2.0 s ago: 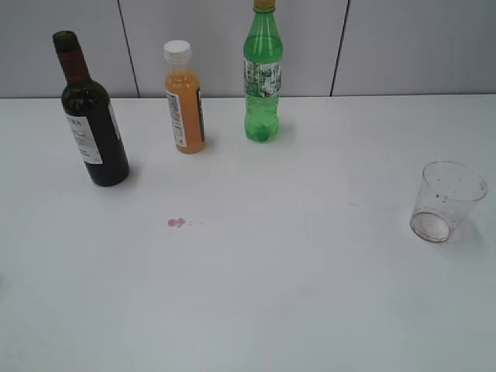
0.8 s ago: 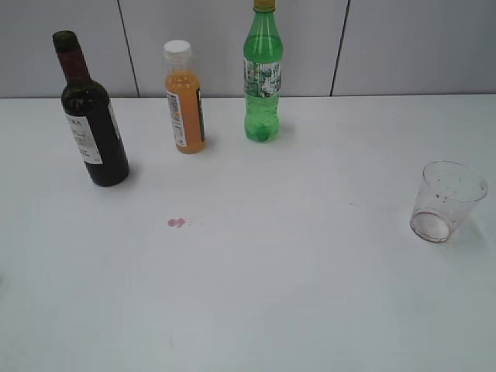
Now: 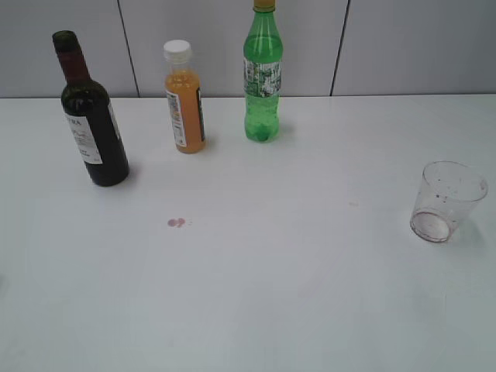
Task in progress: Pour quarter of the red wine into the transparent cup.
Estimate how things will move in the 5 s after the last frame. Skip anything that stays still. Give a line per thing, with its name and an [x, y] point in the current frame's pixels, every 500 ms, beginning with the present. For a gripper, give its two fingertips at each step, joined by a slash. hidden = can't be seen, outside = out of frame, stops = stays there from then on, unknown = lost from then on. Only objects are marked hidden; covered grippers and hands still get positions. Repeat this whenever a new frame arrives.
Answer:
robot's right gripper: outside outside outside outside [470, 215]/outside [462, 224]/outside [450, 231]/outside [432, 233]/[487, 228] [417, 237]/[468, 233] [415, 242]/[465, 239] [407, 236]/[455, 234]

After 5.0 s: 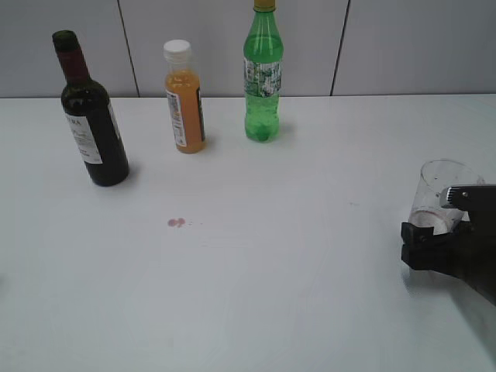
transparent cup: [445, 198] [445, 196] [445, 195] [442, 192] [441, 191] [359, 162] [277, 162] [233, 187] [228, 201] stops
robot's right gripper: [407, 236]/[455, 234] [408, 225]/[455, 224] [402, 216]/[448, 215] [402, 213]/[444, 212] [401, 209]/[438, 208] [313, 196]/[337, 172] [243, 204]/[253, 172] [208, 219]/[212, 187] [209, 238]/[210, 205] [211, 244]/[212, 205] [262, 242]/[264, 204]

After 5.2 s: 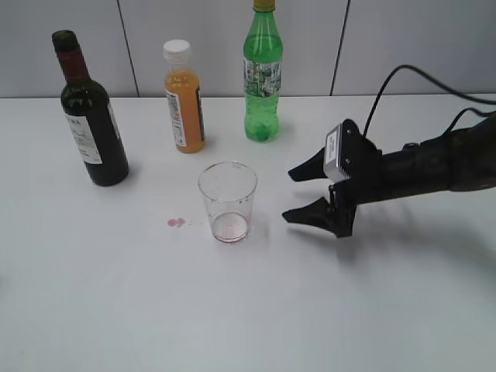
robot's right gripper: [284, 221]/[288, 183] [341, 115]/[367, 88] [451, 47]/outside outside outside outside outside outside outside stops

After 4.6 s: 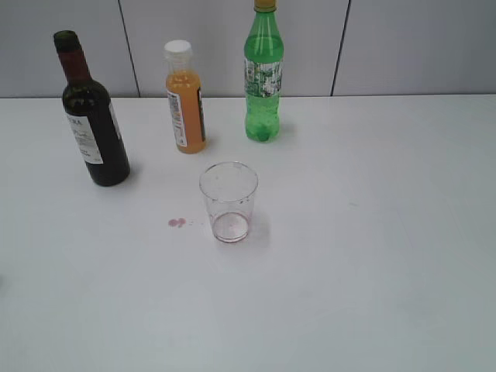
robot's left gripper: outside outside outside outside outside outside outside outside/[34, 111] [39, 145]/[90, 152] [57, 153]/[105, 158] [65, 146]/[111, 148]

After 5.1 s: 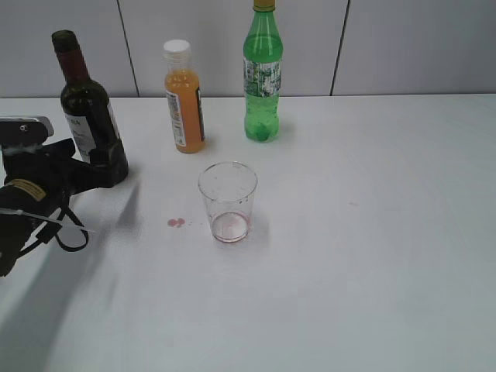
red wine bottle: [91, 116] [91, 116] [91, 118] [90, 120] [87, 121] [96, 120] [93, 112] [87, 113] [98, 117] [108, 125] [115, 130]
robot's left gripper: [68, 144]/[114, 145] [81, 125]/[124, 126] [92, 127]/[133, 128] [96, 128]/[130, 129] [79, 133]/[116, 142] [77, 129]/[116, 148] [72, 120]/[112, 140] [64, 114]/[105, 138] [69, 112]/[108, 141] [76, 113]/[111, 145] [78, 107]/[109, 143]

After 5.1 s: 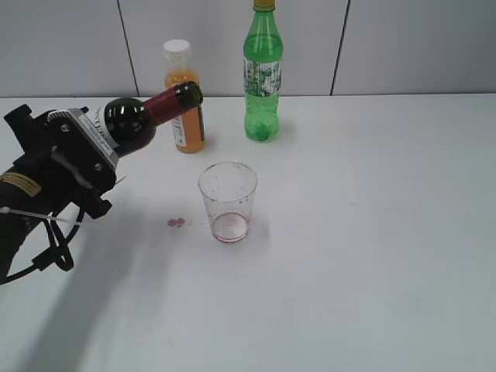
red wine bottle: [116, 131] [119, 133] [122, 135] [124, 138] [125, 141] [125, 142] [125, 142] [125, 138] [117, 107] [88, 83] [74, 49]
robot's left gripper: [79, 112]/[109, 147] [83, 111]/[108, 147] [86, 108]/[107, 146] [88, 108]/[105, 146] [93, 107]/[107, 146] [93, 106]/[106, 145] [94, 106]/[106, 145] [93, 106]/[109, 144] [104, 118]/[143, 136] [82, 98]/[122, 103] [80, 70]/[118, 72]

